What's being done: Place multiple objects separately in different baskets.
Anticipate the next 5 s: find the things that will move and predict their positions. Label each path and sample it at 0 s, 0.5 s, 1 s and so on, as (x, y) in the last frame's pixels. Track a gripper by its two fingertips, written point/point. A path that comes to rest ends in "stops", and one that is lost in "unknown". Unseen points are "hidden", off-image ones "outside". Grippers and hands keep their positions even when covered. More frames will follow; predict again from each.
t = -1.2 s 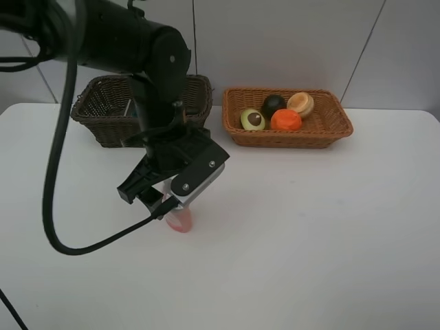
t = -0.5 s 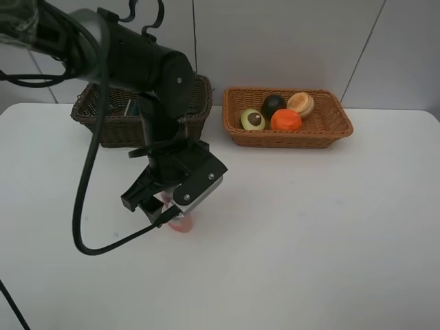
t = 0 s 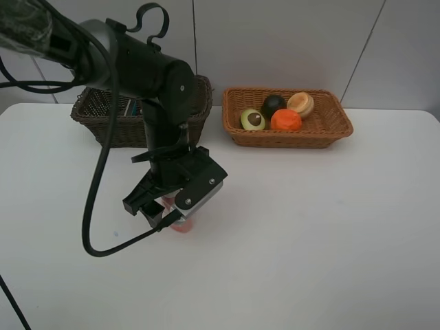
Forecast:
pink bottle with white cap: (176, 209) (176, 211) (176, 207) (176, 153) (169, 59) (131, 55) (126, 89) (135, 98) (140, 100) (129, 104) (129, 104)
blue board eraser: (131, 111) (131, 111) (131, 111) (131, 111) (131, 111) (131, 111) (130, 111) (126, 111) (120, 112) (111, 112) (111, 112)
black robot gripper: (158, 230)/(197, 212) (167, 219)/(187, 211) (166, 215)/(187, 207) (166, 161)/(185, 153) (164, 71)/(175, 63) (136, 59)/(127, 56) (133, 92)/(119, 87) (143, 98)/(116, 91) (152, 97)/(113, 89) (145, 86)/(104, 77) (119, 45)/(69, 32)

